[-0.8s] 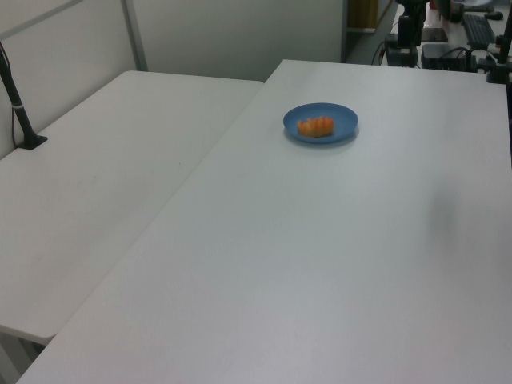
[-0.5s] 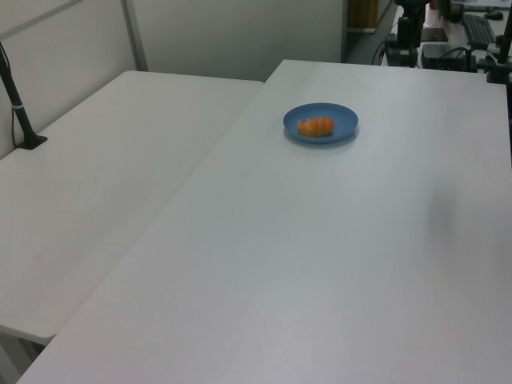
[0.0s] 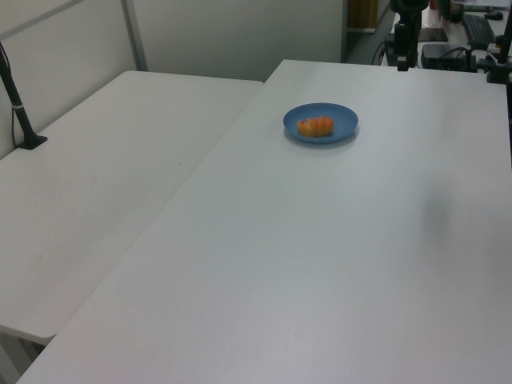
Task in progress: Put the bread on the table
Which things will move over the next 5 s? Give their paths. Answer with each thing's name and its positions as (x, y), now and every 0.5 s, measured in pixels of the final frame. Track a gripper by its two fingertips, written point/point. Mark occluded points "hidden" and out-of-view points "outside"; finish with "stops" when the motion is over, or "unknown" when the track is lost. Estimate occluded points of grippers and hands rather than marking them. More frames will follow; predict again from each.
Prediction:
orange bread: (316, 127) (316, 127) (316, 127) (316, 127) (316, 127) (316, 127) (315, 127) (313, 126) (314, 111) (321, 81) (337, 63)
gripper: (411, 54)/(402, 70) (384, 55)/(379, 72) (358, 56)/(353, 70) (332, 71)/(326, 86) (322, 95)/(316, 111) (318, 111)/(311, 127) (313, 120)/(309, 132) (310, 123)/(308, 128) (309, 110)/(307, 115) (318, 76)/(316, 81) (326, 60)/(323, 65)

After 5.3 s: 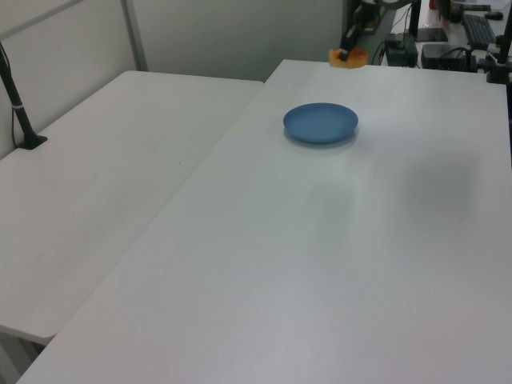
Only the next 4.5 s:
orange bread: (349, 58) (392, 61) (417, 84) (430, 112) (434, 124) stops
gripper: (345, 55)/(341, 60) (390, 57)/(386, 62) (421, 79)/(417, 83) (427, 113)/(422, 117) (434, 117)/(427, 124) (439, 114)/(424, 127) (424, 86)/(409, 99) (393, 73)/(382, 87) (384, 75)/(379, 90) (392, 63)/(387, 79)

